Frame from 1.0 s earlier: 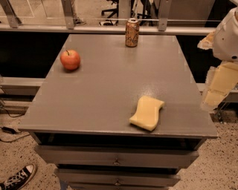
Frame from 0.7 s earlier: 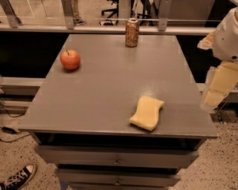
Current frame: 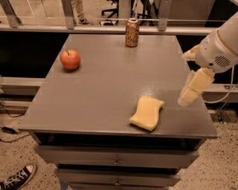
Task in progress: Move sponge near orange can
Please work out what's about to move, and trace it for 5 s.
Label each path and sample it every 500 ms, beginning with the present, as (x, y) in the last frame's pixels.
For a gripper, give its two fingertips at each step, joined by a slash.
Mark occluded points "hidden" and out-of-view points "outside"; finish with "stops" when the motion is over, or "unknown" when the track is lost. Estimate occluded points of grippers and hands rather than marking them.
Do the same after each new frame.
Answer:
yellow sponge: (147, 113) (147, 113) (147, 113) (147, 113) (147, 109) (147, 104) (149, 102) (152, 99) (157, 85) (159, 80) (165, 63)
robot gripper: (181, 104)/(183, 56) (169, 110)/(172, 67) (161, 121)/(163, 79) (157, 122)/(159, 83) (155, 118)/(156, 90) (154, 112)/(155, 95) (158, 104)/(157, 93) (161, 97)/(160, 91) (168, 80)/(166, 76) (170, 75)/(169, 71) (177, 60)/(176, 57)

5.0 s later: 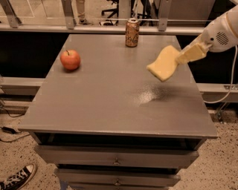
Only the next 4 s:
yellow sponge: (165, 63) (171, 41) (168, 31) (161, 31) (153, 36) (150, 38) (147, 40) (148, 45) (149, 49)
robot gripper: (177, 60)/(176, 57) (182, 40)/(181, 37) (178, 33)/(177, 30) (169, 33)/(169, 30) (161, 36)/(160, 33) (158, 38)/(157, 35) (155, 40)/(155, 37) (151, 41)/(152, 37) (147, 41)/(150, 36)

